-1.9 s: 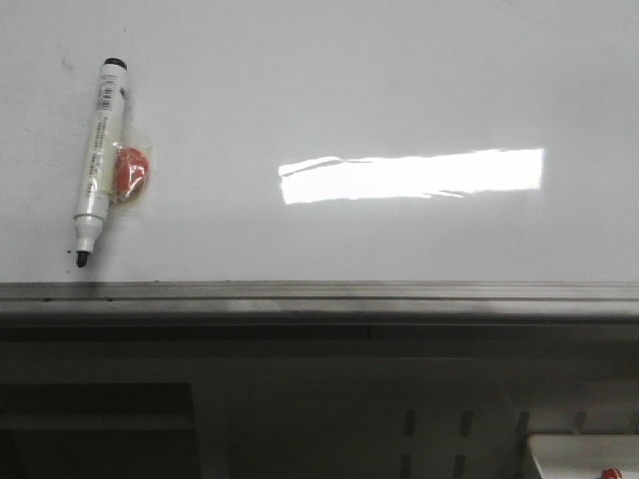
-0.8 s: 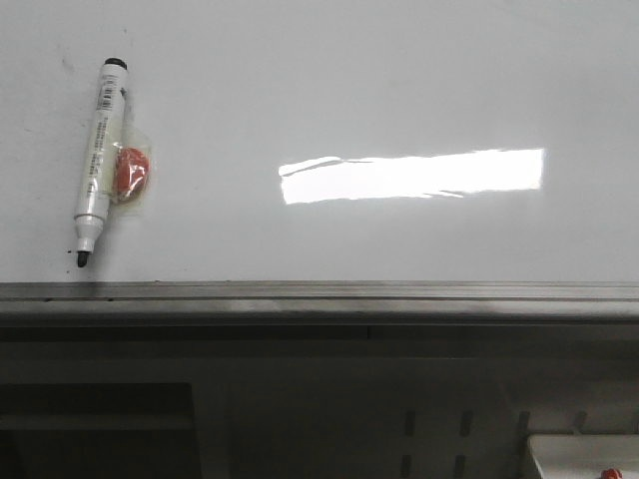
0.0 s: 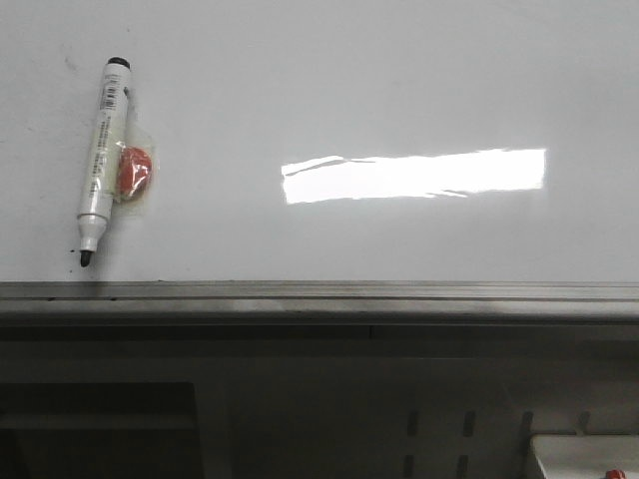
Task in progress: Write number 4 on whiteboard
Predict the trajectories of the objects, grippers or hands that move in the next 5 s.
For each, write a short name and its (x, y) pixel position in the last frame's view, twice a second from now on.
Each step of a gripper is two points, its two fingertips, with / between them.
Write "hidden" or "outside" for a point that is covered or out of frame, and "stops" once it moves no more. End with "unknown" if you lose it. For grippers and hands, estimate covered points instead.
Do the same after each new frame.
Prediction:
white marker with taped red magnet: (102, 162) (102, 162) (102, 162) (102, 162) (117, 147) (156, 110) (195, 74) (225, 60) (220, 65) (227, 47) (214, 71)
left gripper: outside outside outside outside (117, 181)/(79, 165) (146, 168)/(113, 142) (175, 156)/(147, 119) (195, 159)/(171, 113) (194, 163)/(170, 116) (47, 60)/(34, 43) outside
right gripper: outside outside outside outside outside outside outside (309, 2)/(415, 21) (238, 18)/(300, 24) (244, 5)/(286, 8) (222, 36)/(262, 39)

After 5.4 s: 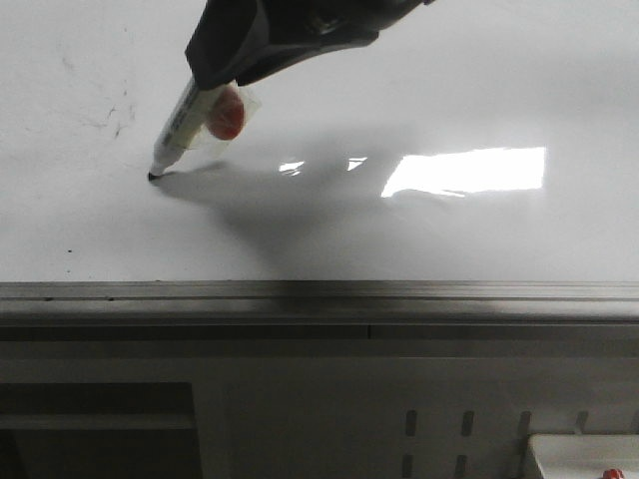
white marker with taped red magnet: (199, 101) (316, 73) (255, 22) (191, 67) (131, 100) (86, 87) (40, 109) (30, 150) (36, 159) stops
left gripper: outside outside outside outside (146, 195)/(109, 135) (116, 164)/(63, 130) (80, 169)/(20, 114) (82, 177)/(14, 91) outside outside outside
right gripper: (198, 72)/(238, 74) (326, 40)/(361, 44) (268, 0)/(299, 0) (193, 31)/(237, 32) (142, 50)/(196, 52) (181, 19)/(238, 21) outside outside outside outside outside

